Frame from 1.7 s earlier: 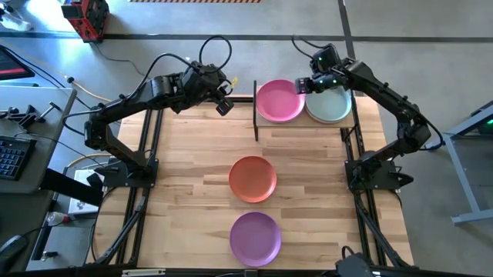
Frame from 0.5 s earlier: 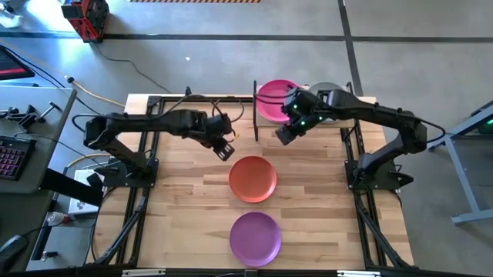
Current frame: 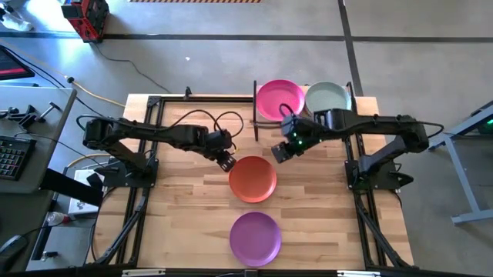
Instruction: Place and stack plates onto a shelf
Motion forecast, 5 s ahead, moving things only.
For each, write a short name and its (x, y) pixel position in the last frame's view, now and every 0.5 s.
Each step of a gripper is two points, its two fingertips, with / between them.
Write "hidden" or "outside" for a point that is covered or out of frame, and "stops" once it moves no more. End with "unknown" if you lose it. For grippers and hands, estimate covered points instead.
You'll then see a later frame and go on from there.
coral red plate: (253, 178) (253, 178) (252, 178) (251, 182) (255, 180) (261, 154) (266, 119) (268, 94) (269, 69) (275, 82) (279, 93)
robot's left gripper: (225, 155)/(228, 159) (228, 162)/(232, 165) (231, 169)/(234, 172) (234, 171)/(235, 172) (241, 167)/(241, 167) (246, 141)/(246, 141) (245, 98)/(245, 98) (238, 60)/(239, 61) (246, 60)/(246, 60) (254, 73)/(255, 74) (259, 83)/(259, 83)
robot's right gripper: (278, 154)/(281, 153) (277, 159)/(280, 158) (277, 159)/(280, 158) (277, 158)/(280, 157) (276, 155)/(279, 152) (268, 124)/(272, 121) (273, 103)/(277, 99) (276, 86)/(279, 83) (279, 77)/(283, 74) (280, 78)/(284, 75) (282, 80)/(285, 77)

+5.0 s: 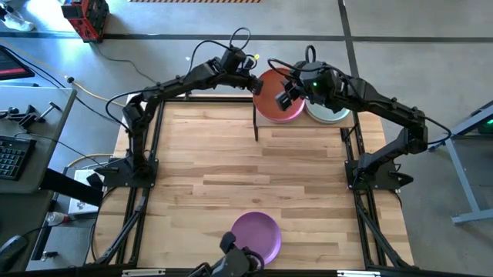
robot's left gripper: (259, 83)/(259, 83) (260, 84)/(260, 84) (259, 83)/(261, 84) (261, 84)/(263, 85) (260, 98)/(261, 99) (247, 119)/(249, 121) (235, 129)/(236, 131) (227, 138)/(228, 141) (223, 152)/(224, 155) stops
robot's right gripper: (282, 80)/(285, 77) (282, 81)/(286, 78) (282, 81)/(286, 78) (283, 82)/(286, 79) (285, 111)/(288, 109) (284, 154)/(287, 151) (275, 187)/(278, 184) (268, 209)/(271, 205) (271, 221)/(274, 216) (272, 226)/(275, 222) (274, 223)/(274, 223)

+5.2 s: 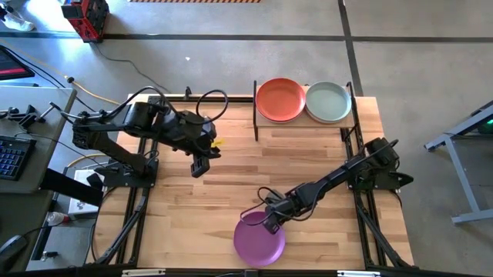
purple plate: (259, 239) (254, 222) (259, 173) (271, 117) (279, 95) (280, 97) stops
robot's left gripper: (219, 152)/(220, 155) (214, 148)/(215, 152) (212, 138)/(213, 142) (209, 119)/(210, 122) (205, 108)/(207, 111) (203, 104)/(205, 106) (202, 103)/(204, 106) (194, 101)/(196, 104) (182, 111)/(184, 114) (182, 126)/(183, 128) (188, 135)/(189, 138)
robot's right gripper: (273, 219)/(273, 219) (271, 205)/(271, 205) (274, 168)/(274, 168) (293, 104)/(293, 104) (304, 89)/(304, 89) (301, 92)/(301, 92) (301, 93)/(303, 92) (302, 90)/(305, 90) (301, 86)/(304, 84) (298, 95)/(301, 94) (293, 112)/(296, 111)

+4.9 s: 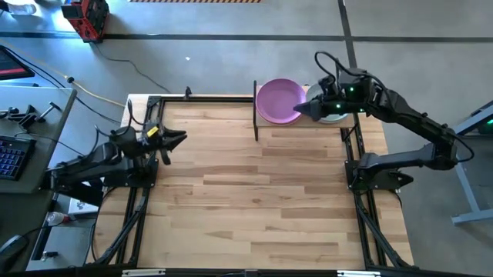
robot's left gripper: (186, 133)/(187, 136) (191, 141)/(192, 144) stops
robot's right gripper: (294, 107)/(296, 106) (292, 119)/(294, 117) (317, 113)/(318, 109) (357, 114)/(357, 109) (324, 128)/(326, 124) (312, 138)/(314, 135) (310, 145)/(312, 141) stops

